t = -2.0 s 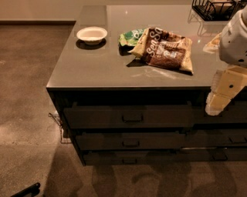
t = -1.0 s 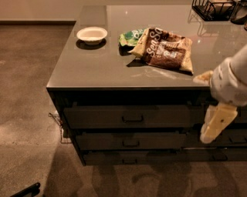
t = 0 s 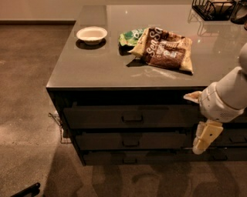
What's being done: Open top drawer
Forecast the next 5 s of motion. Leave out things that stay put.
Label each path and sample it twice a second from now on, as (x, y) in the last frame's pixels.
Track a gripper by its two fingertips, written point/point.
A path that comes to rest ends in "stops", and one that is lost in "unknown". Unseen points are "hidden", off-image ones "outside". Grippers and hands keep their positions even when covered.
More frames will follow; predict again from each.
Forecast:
robot gripper: (184, 97)/(197, 152) (176, 100)/(186, 149) (171, 99)/(179, 146) (168, 100)/(174, 144) (166, 102)/(169, 144) (164, 102)/(164, 141) (164, 101)/(160, 135) (163, 102)/(160, 125) (163, 103)/(161, 119) stops

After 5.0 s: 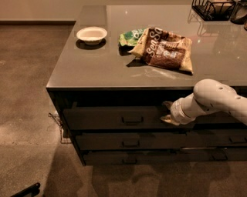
dark gray drawer: (130, 114) (130, 114) (130, 114) (130, 114) (130, 114) (130, 115) (130, 115) (131, 122) (132, 123) (132, 126) (132, 127)
robot gripper: (163, 103)/(161, 119) (163, 102)/(162, 127) (163, 102)/(164, 136) (163, 101)/(165, 141) (162, 99)/(165, 140) (162, 101)/(164, 138) (162, 105)/(161, 134) (163, 117)/(163, 136) (163, 119)/(163, 134) (164, 125)/(165, 140) (164, 126)/(165, 140)

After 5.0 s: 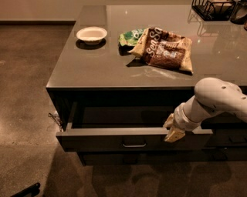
dark gray drawer: (132, 127) (132, 127) (132, 126) (132, 126) (132, 126) (132, 128) (134, 137) (134, 144) stops
robot gripper: (164, 126)/(165, 140) (163, 126)/(165, 140) (162, 124)/(163, 140) (162, 114)/(167, 152) (162, 113)/(170, 157) (166, 123)/(169, 156) (172, 142)/(173, 158) (175, 154)/(176, 173) (174, 154)/(176, 171) (173, 152)/(175, 171) (172, 149)/(174, 173)

